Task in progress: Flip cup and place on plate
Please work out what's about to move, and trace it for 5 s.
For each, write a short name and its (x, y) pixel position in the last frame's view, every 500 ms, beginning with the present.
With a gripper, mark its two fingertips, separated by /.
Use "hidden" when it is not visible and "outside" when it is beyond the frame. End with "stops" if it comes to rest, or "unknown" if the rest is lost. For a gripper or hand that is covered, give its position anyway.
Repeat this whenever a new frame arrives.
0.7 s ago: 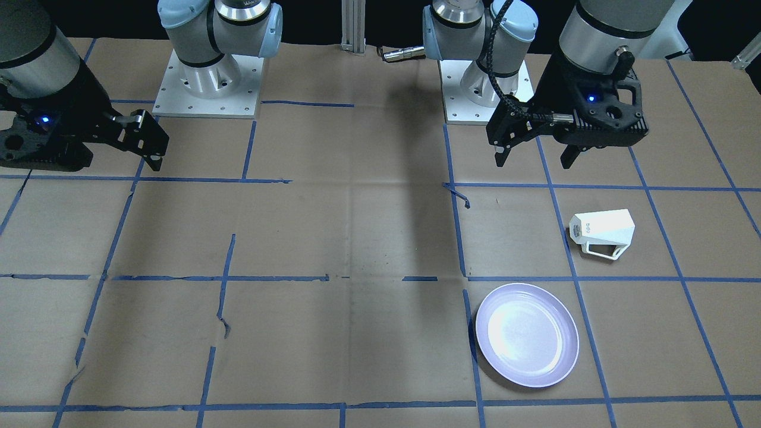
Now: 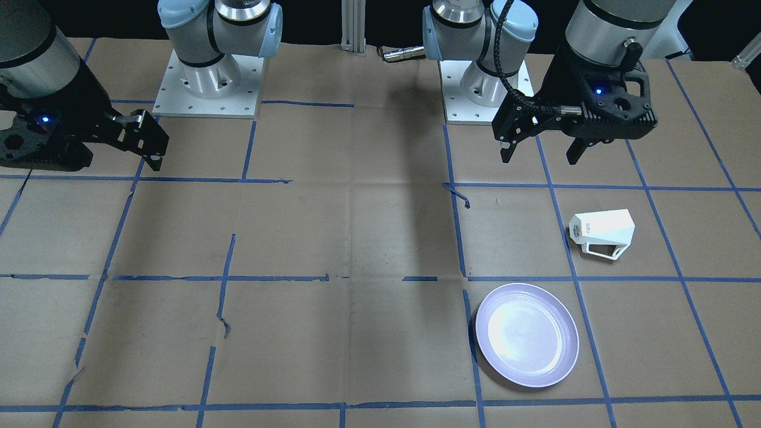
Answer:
robot's left gripper: (567, 162)/(507, 160) (607, 145)/(547, 144) (668, 128)/(610, 123) (727, 131)/(672, 119) (737, 160)/(694, 147) (716, 195)/(687, 181) (682, 220)/(665, 205) (649, 232)/(639, 215) (620, 226)/(616, 210) (612, 220)/(611, 212) (621, 216)/(621, 214)

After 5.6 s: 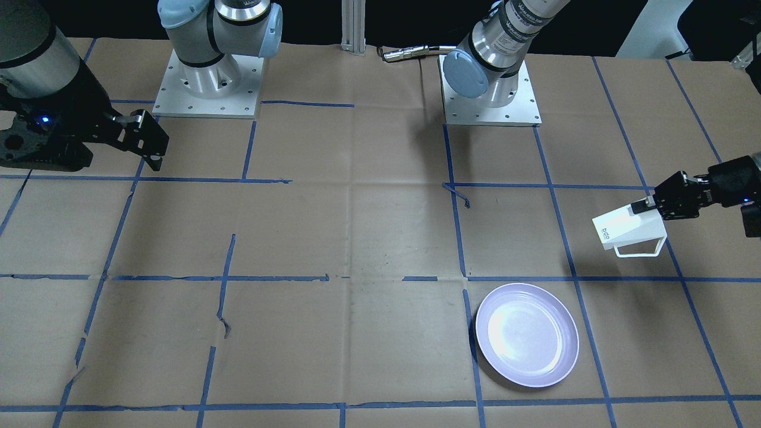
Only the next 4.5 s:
white faceted cup with handle: (630, 228) (616, 262) (596, 295) (551, 321) (534, 322) (538, 319) stops
robot's left gripper: (632, 213)/(631, 210) (624, 236)/(621, 234) (586, 274)/(582, 272) (541, 299)/(537, 298) (527, 302)/(522, 300) (528, 302)/(522, 299) (547, 298)/(509, 283) (558, 243)/(505, 231) (551, 181)/(492, 175) (546, 169)/(487, 163)

